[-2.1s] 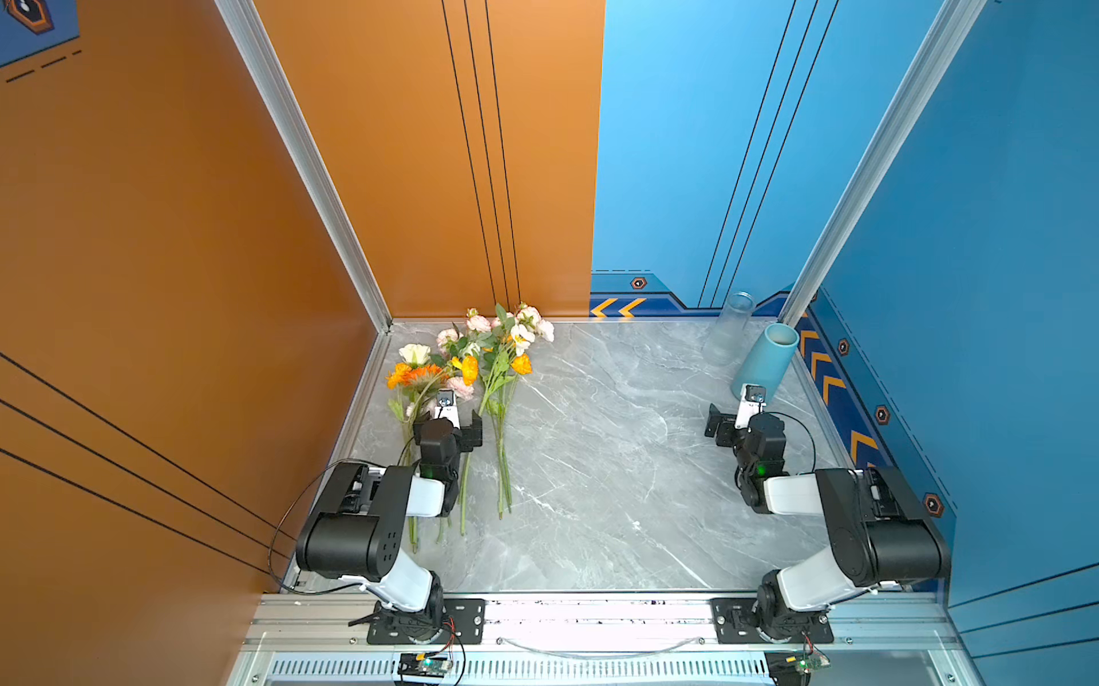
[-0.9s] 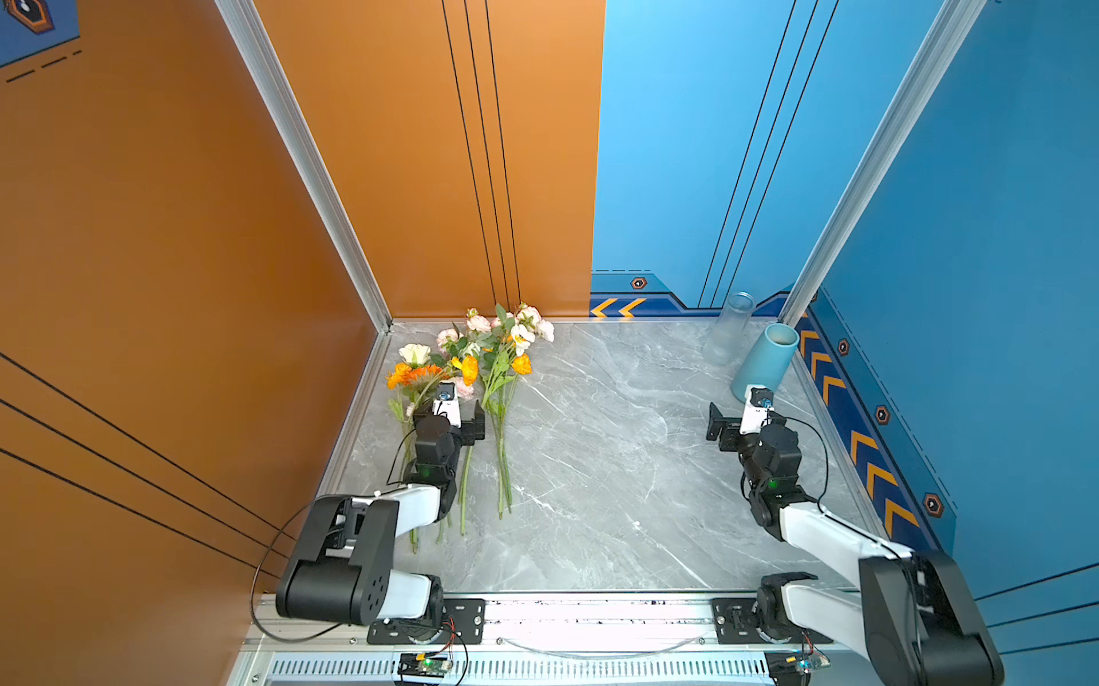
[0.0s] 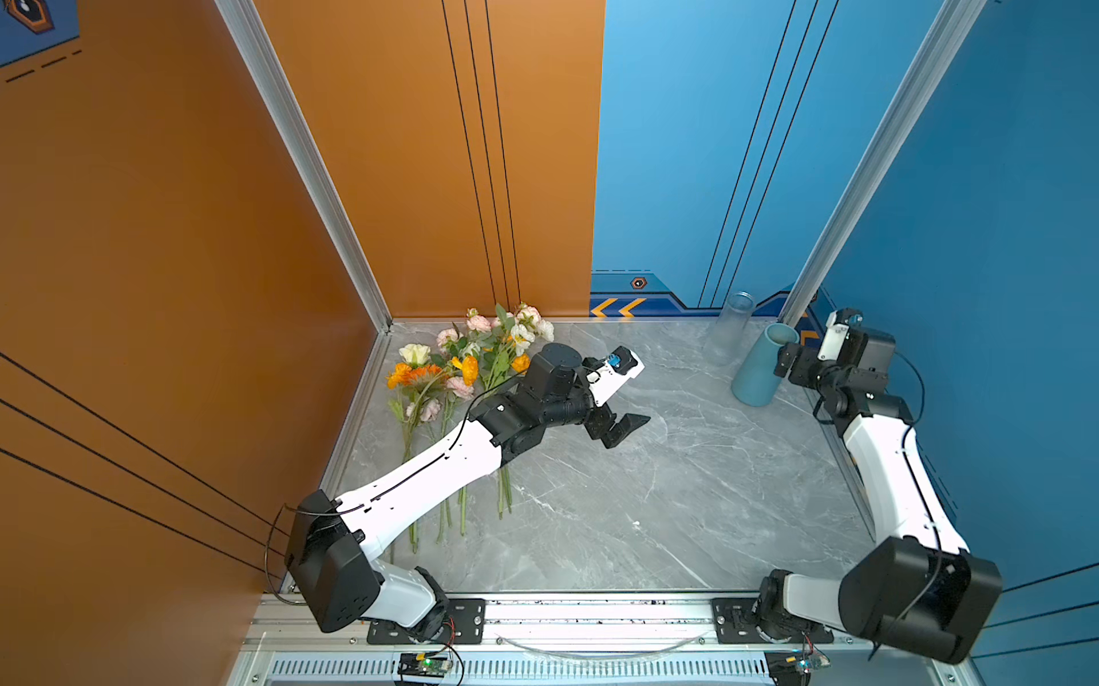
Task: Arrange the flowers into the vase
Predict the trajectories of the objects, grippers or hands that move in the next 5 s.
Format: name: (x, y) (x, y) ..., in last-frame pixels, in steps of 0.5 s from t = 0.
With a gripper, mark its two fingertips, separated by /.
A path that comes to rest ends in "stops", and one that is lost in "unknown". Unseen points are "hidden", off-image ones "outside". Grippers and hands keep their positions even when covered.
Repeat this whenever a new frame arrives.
teal vase: (764, 364) (764, 364) (764, 364) (764, 364) (720, 370) (647, 382) (614, 405) (605, 414) stops
robot's left gripper: (621, 377)/(647, 419) (613, 384)/(640, 423) (598, 367)/(629, 398) (597, 367)/(628, 398) (588, 361)/(620, 392) (537, 381)/(575, 403) (529, 413)/(566, 434) (531, 416)/(568, 436) (531, 417)/(567, 437) (495, 402)/(532, 409) (472, 430)/(485, 430)
robot's right gripper: (781, 351)/(830, 364) (765, 328)/(810, 334) (752, 338)/(795, 341) (758, 342)/(792, 345) (751, 348)/(785, 351) (650, 360)/(679, 350) (600, 404)/(625, 385) (595, 403)/(620, 383) (593, 405)/(625, 377) (611, 386)/(648, 356) (552, 465)/(583, 427)

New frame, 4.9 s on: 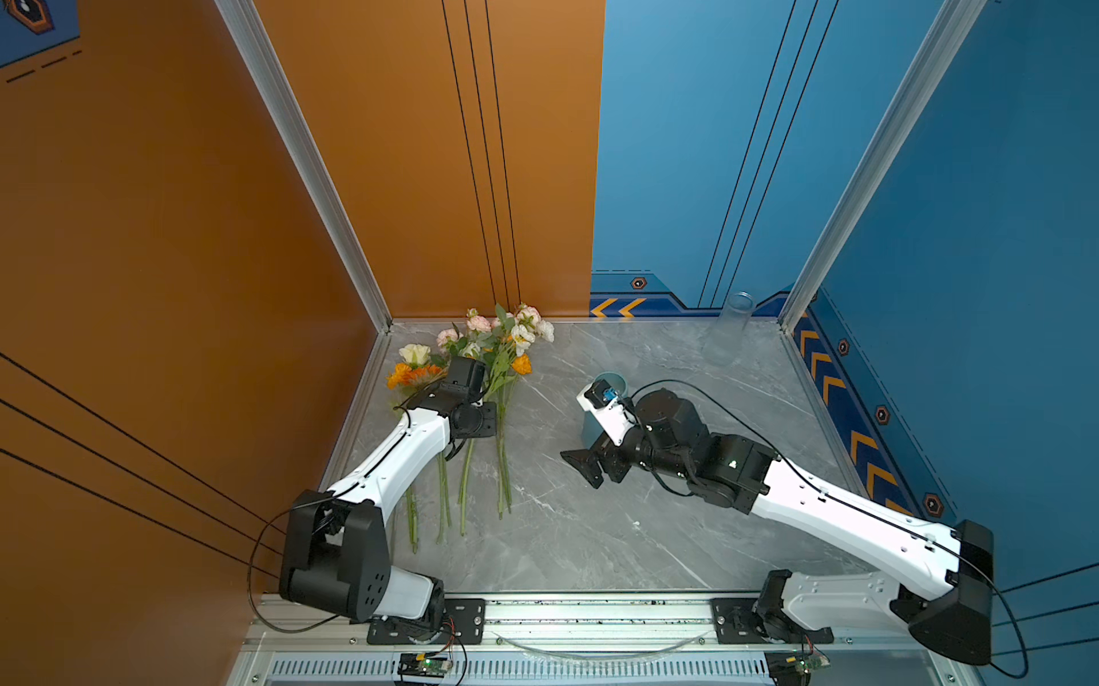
white poppy spray: (495, 391) (495, 391) (495, 391) (491, 386) (489, 367) (489, 326) (534, 220) (594, 170) (647, 197) (653, 280) (647, 305)
robot's left gripper: (474, 424)/(488, 423) (465, 433)/(476, 434) (469, 432)/(478, 432) (474, 432)/(476, 432) (471, 416)/(473, 416) (472, 386)/(475, 386) (520, 315)/(522, 315) (592, 273)/(594, 274) (619, 292)/(622, 293) (619, 347)/(621, 348) (615, 367)/(618, 369)
robot's right gripper: (563, 453)/(595, 414) (532, 477)/(563, 441) (531, 476)/(563, 440) (531, 478)/(562, 443) (537, 466)/(569, 434) (550, 451)/(581, 420) (584, 426)/(615, 396) (635, 417)/(671, 393) (643, 420)/(679, 398) (640, 423)/(677, 402) (636, 427)/(673, 407)

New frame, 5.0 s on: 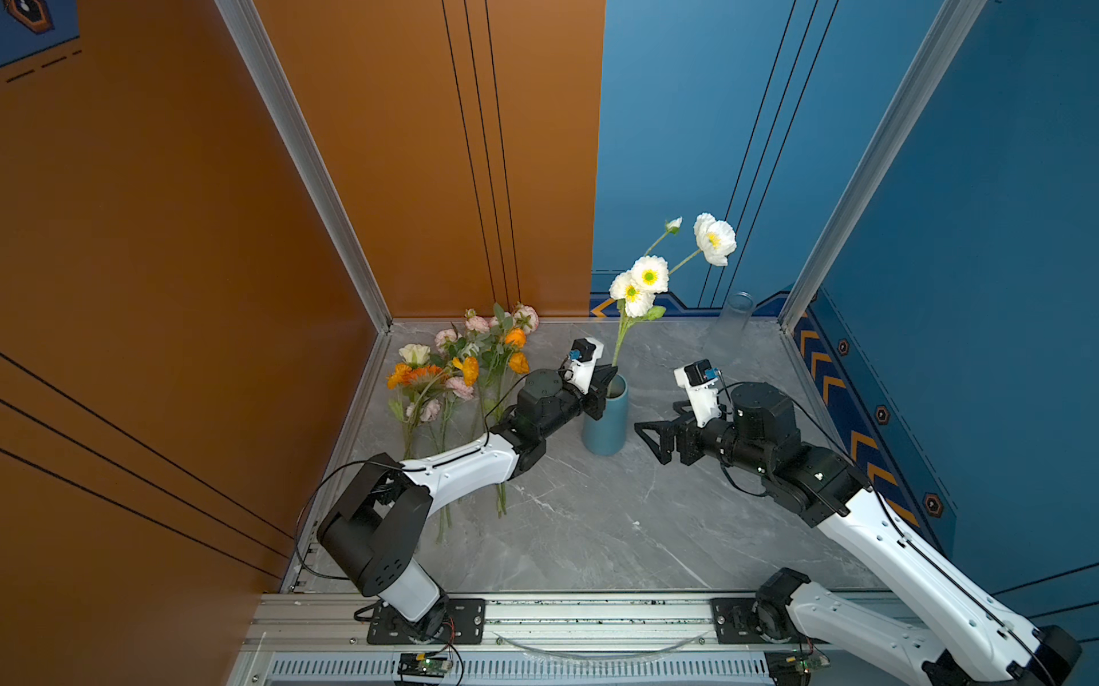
white rose: (486, 412) (486, 412) (486, 412) (486, 412) (486, 412) (485, 411) (481, 404) (486, 384) (518, 326) (559, 260) (593, 246)
robot's left gripper: (615, 367)/(618, 369) (607, 364)/(619, 372) (560, 342)/(578, 350) (434, 393)/(451, 390) (471, 436)/(483, 433) (482, 429)/(491, 427) (486, 430)/(487, 430) (481, 411)/(482, 410) (515, 364)/(517, 364) (578, 308)/(580, 309) (608, 299)/(610, 299)
robot's right gripper: (636, 427)/(673, 407) (634, 425)/(671, 405) (614, 443)/(649, 416) (550, 469)/(581, 433) (521, 504)/(546, 463) (519, 498)/(545, 456) (529, 486)/(555, 447) (533, 479)/(560, 441) (553, 460)/(582, 418) (615, 407)/(652, 384) (619, 412)/(655, 389)

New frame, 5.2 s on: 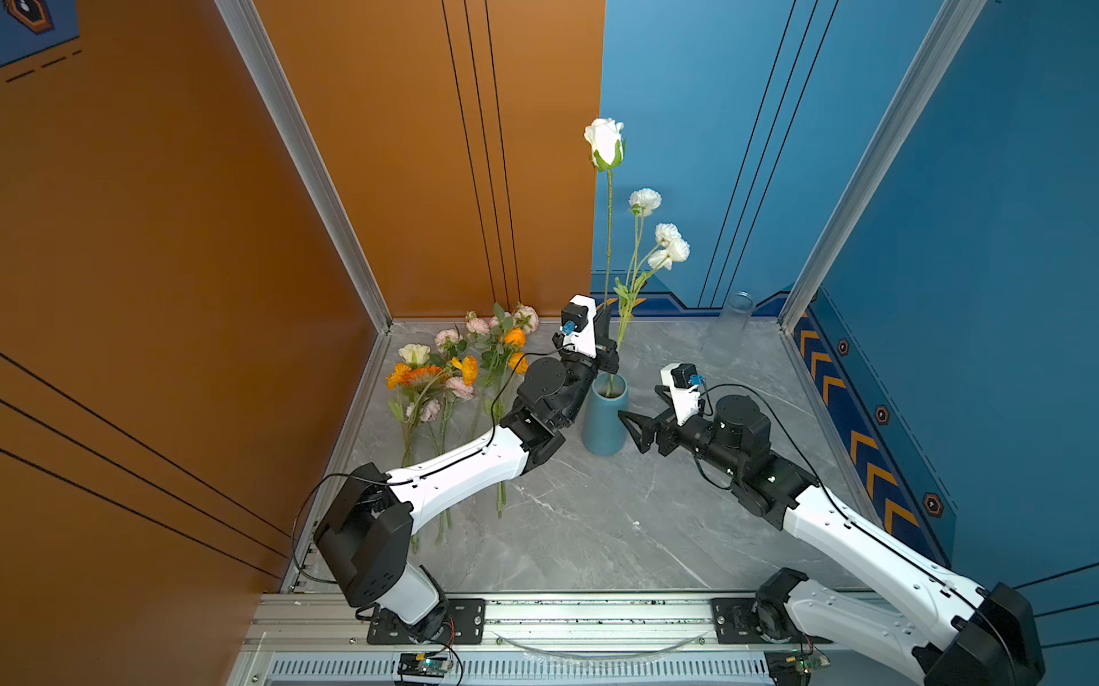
white rose: (606, 240) (611, 305) (594, 325) (585, 332) stops
robot's left gripper: (609, 306)/(611, 307) (612, 352)/(614, 353) (605, 357)/(612, 358) (592, 348)/(611, 351) (551, 330)/(578, 334) (490, 395)/(504, 394) (500, 426)/(508, 426) (495, 429)/(503, 429) (495, 431)/(498, 431) (497, 431)/(499, 431) (501, 441)/(505, 441)
robot's right gripper: (620, 413)/(655, 390) (619, 414)/(653, 390) (619, 414)/(653, 390) (617, 414)/(651, 389) (602, 434)/(632, 401) (550, 483)/(573, 440) (542, 493)/(565, 451) (543, 490)/(567, 448) (545, 486)/(569, 445) (549, 474)/(574, 436) (553, 467)/(579, 430)

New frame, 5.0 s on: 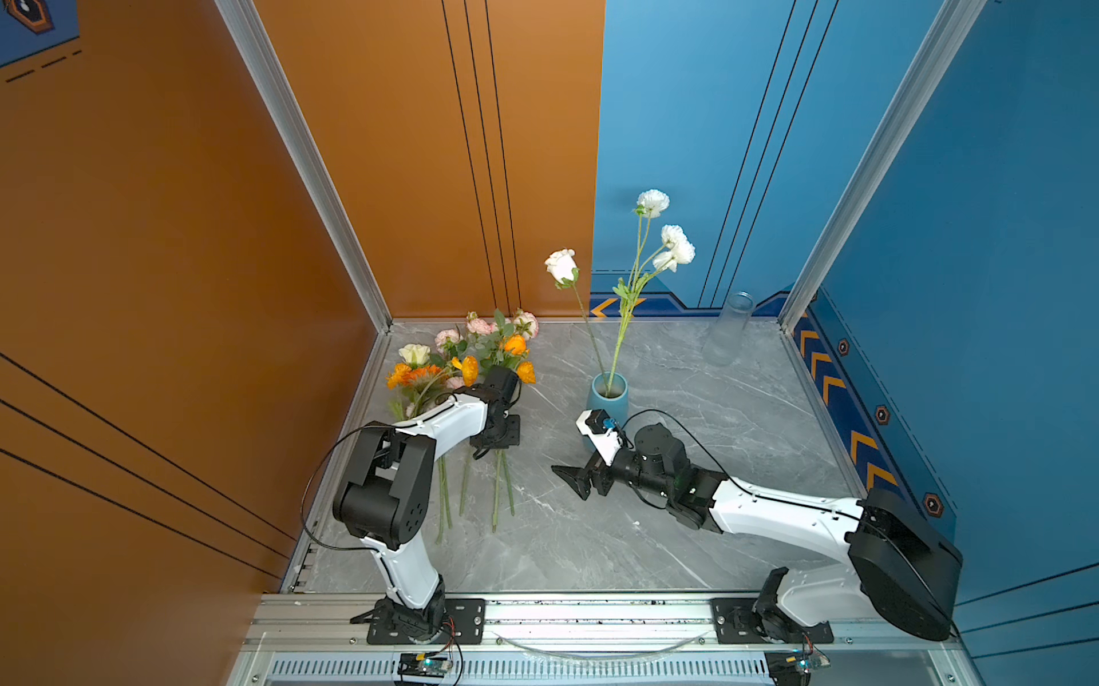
orange poppy spray: (507, 401) (507, 401) (507, 396) (509, 405) (510, 413) (510, 414) (508, 406) (506, 393) (501, 388) (492, 388) (465, 342)
robot's left gripper: (501, 441)/(505, 441) (501, 441)/(505, 441) (501, 437)/(503, 437) (499, 442)/(503, 442) (496, 485)/(506, 485) (496, 490)/(503, 490) (497, 476)/(499, 476) (503, 456)/(505, 456) (496, 461)/(498, 460) (488, 460)/(490, 459) (477, 430)/(479, 430)
robot's right gripper: (553, 467)/(579, 430) (554, 466)/(579, 429) (554, 466)/(579, 429) (555, 464)/(581, 427) (555, 465)/(580, 428) (554, 466)/(579, 429) (555, 465)/(580, 428) (551, 460)/(577, 426) (499, 454)/(524, 428) (492, 469)/(510, 453) (504, 471)/(528, 450)

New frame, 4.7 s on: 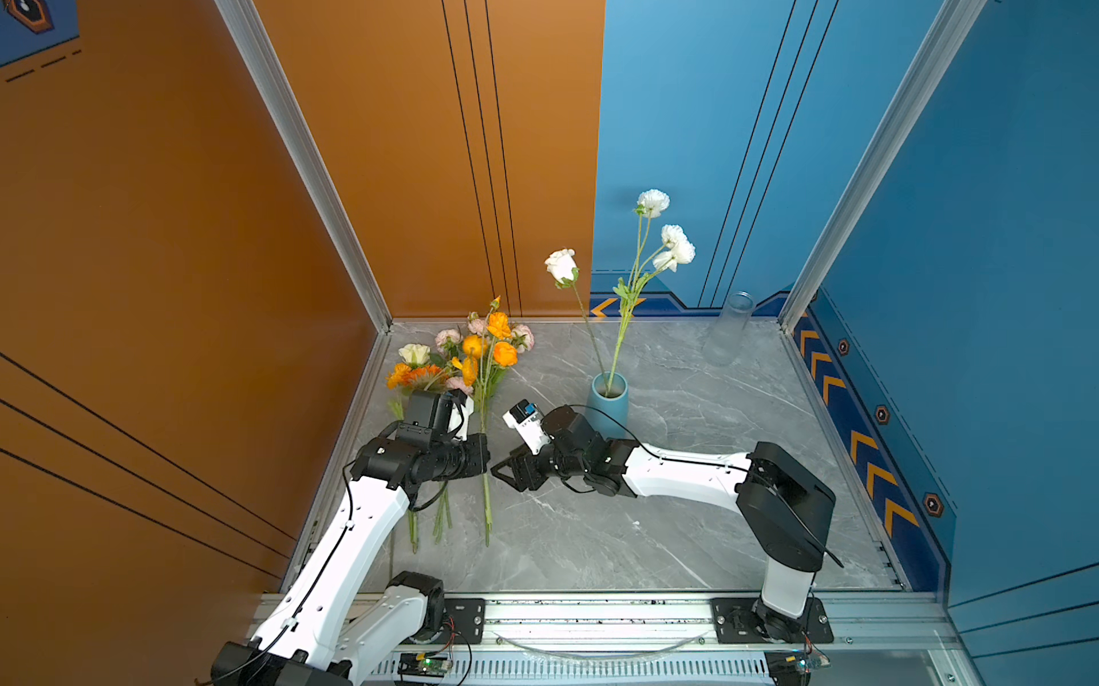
orange poppy spray: (488, 388) (450, 312) (520, 226) (570, 197) (614, 250) (658, 302) (666, 322) (653, 340) stops
robot's left gripper: (486, 457)/(488, 456) (464, 400)/(466, 400) (536, 339)/(538, 340) (577, 320)/(579, 321) (617, 346)/(619, 347) (624, 377)/(626, 379) (619, 382)/(624, 387) (602, 376)/(616, 391) (497, 381)/(516, 384) (484, 433)/(496, 434) (479, 440)/(489, 441)
robot's right gripper: (493, 471)/(511, 455) (520, 462)/(546, 429) (581, 450)/(610, 412) (616, 438)/(650, 404) (622, 437)/(657, 405) (626, 436)/(661, 405) (626, 436)/(661, 405) (629, 445)/(664, 414) (596, 475)/(626, 439) (570, 490)/(597, 450) (568, 487)/(596, 448)

